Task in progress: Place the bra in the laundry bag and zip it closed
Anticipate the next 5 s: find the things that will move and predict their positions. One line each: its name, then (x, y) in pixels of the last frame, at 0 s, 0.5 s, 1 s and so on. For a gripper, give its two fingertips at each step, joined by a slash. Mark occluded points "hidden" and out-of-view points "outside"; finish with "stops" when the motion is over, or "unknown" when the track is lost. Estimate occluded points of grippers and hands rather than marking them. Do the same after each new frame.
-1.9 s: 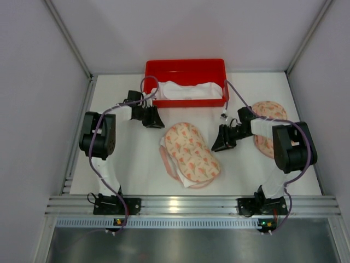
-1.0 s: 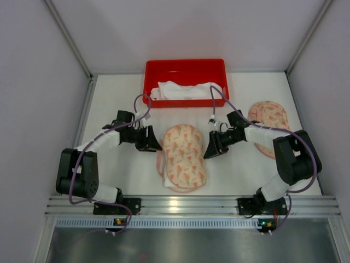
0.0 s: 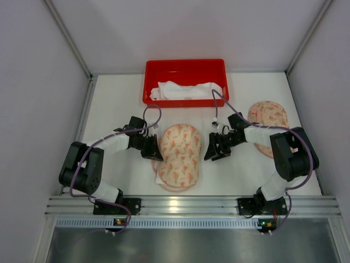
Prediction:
floral mesh laundry bag: (178, 157) (178, 154) (179, 150) (180, 146) (180, 146) (181, 147) (181, 147) (181, 146) (180, 146) (180, 147) (179, 149)
robot's left gripper: (163, 160)/(163, 160) (164, 157)/(164, 157) (166, 153)/(166, 153) (153, 125)/(162, 130) (199, 162)/(195, 174) (201, 168)/(195, 179) (200, 167)/(194, 176) (205, 171)/(197, 181) (199, 168)/(194, 174) (194, 176)/(194, 176) (194, 181)/(194, 181)
robot's right gripper: (205, 159)/(212, 159) (197, 152)/(203, 155) (192, 158)/(192, 158) (194, 153)/(194, 153) (194, 154)/(194, 154) (195, 154)/(195, 155) (195, 154)/(195, 154) (195, 154)/(195, 154) (195, 154)/(195, 154) (195, 154)/(195, 154) (197, 157)/(197, 157)

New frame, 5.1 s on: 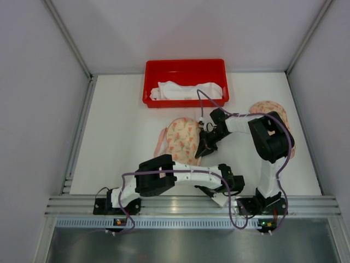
robot's left gripper: (194, 180)/(194, 180) (199, 178)/(199, 178) (201, 173)/(201, 173) (201, 178)/(201, 178) (202, 175)/(202, 175) (212, 163)/(206, 180) (182, 141)/(186, 162) (194, 151)/(198, 171) (197, 160)/(200, 173) (187, 162)/(189, 166) (183, 163)/(183, 163)
robot's right gripper: (196, 157)/(196, 157) (197, 155)/(203, 157) (200, 161)/(200, 161) (200, 161)/(201, 161) (199, 158)/(204, 162) (199, 163)/(199, 163) (198, 159)/(198, 159) (198, 159)/(198, 159) (198, 158)/(198, 158) (198, 158)/(198, 158) (194, 153)/(200, 160)

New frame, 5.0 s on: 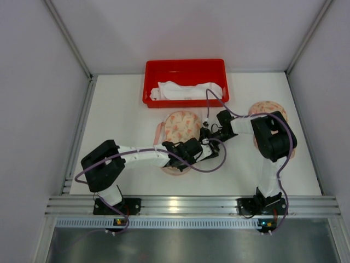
robot's left gripper: (183, 163)/(183, 163) (182, 164)/(182, 164) (181, 161)/(181, 161) (184, 156)/(187, 164) (184, 159)/(187, 167) (183, 155)/(185, 162) (187, 154)/(190, 167) (210, 171)/(206, 184) (205, 172)/(198, 182) (200, 165)/(193, 174) (197, 165)/(192, 173)
robot's right gripper: (194, 153)/(200, 160) (194, 157)/(196, 160) (191, 158)/(191, 159) (190, 159)/(190, 159) (190, 159)/(190, 159) (191, 161)/(191, 161) stops

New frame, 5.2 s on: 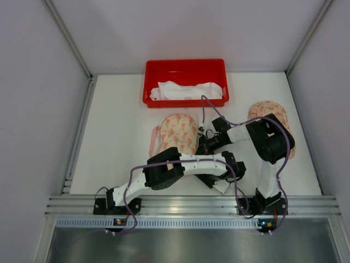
floral mesh laundry bag: (175, 146) (175, 146) (176, 148) (175, 147) (174, 148) (174, 152) (175, 151) (174, 153) (176, 153) (179, 154) (178, 163)
robot's left gripper: (196, 165)/(192, 172) (191, 170)/(191, 170) (191, 182)/(191, 182) (200, 178)/(200, 178) (202, 169)/(202, 169) (193, 185)/(193, 185) (206, 168)/(206, 168) (194, 181)/(194, 181) (200, 174)/(200, 174) (206, 163)/(206, 163) (190, 181)/(190, 181)
robot's right gripper: (192, 162)/(192, 162) (192, 162)/(192, 162) (193, 163)/(194, 163) (193, 158)/(198, 162) (198, 164)/(198, 164) (198, 164)/(200, 165) (200, 164)/(204, 167) (202, 165)/(203, 165) (201, 158)/(207, 163) (207, 159)/(207, 159) (207, 156)/(208, 156)

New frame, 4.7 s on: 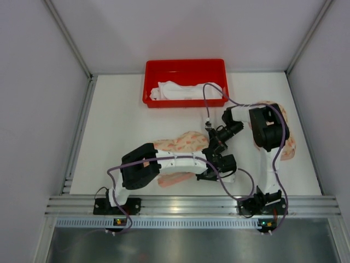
floral mesh laundry bag: (179, 157) (177, 166) (179, 161) (181, 162) (183, 154) (185, 147) (184, 148) (182, 151) (181, 148) (180, 146) (176, 146)
robot's left gripper: (198, 173)/(198, 173) (196, 175)/(196, 175) (201, 163)/(201, 163) (202, 172)/(202, 172) (193, 184)/(193, 184) (201, 172)/(201, 172) (201, 176)/(201, 176) (192, 191)/(192, 191) (201, 179)/(201, 179) (204, 172)/(204, 172) (192, 155)/(190, 177)
robot's right gripper: (207, 157)/(207, 157) (206, 151)/(211, 155) (202, 150)/(207, 155) (200, 159)/(200, 159) (202, 149)/(205, 152) (202, 153)/(208, 159) (201, 158)/(201, 158) (203, 156)/(203, 156) (204, 152)/(210, 157) (204, 158)/(205, 159) (200, 155)/(200, 155)

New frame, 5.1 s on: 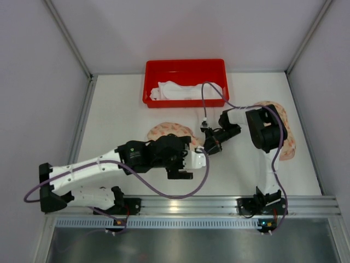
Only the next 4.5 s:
floral mesh laundry bag: (176, 146) (180, 140) (178, 137) (178, 138) (177, 139) (176, 139) (175, 139) (174, 140) stops
robot's left gripper: (184, 148)/(185, 171) (164, 148)/(172, 167) (171, 146)/(175, 166) (177, 143)/(180, 162) (180, 145)/(181, 164) (179, 146)/(180, 165) (177, 143)/(179, 162) (180, 140)/(182, 158) (179, 145)/(181, 165) (184, 157)/(181, 170)

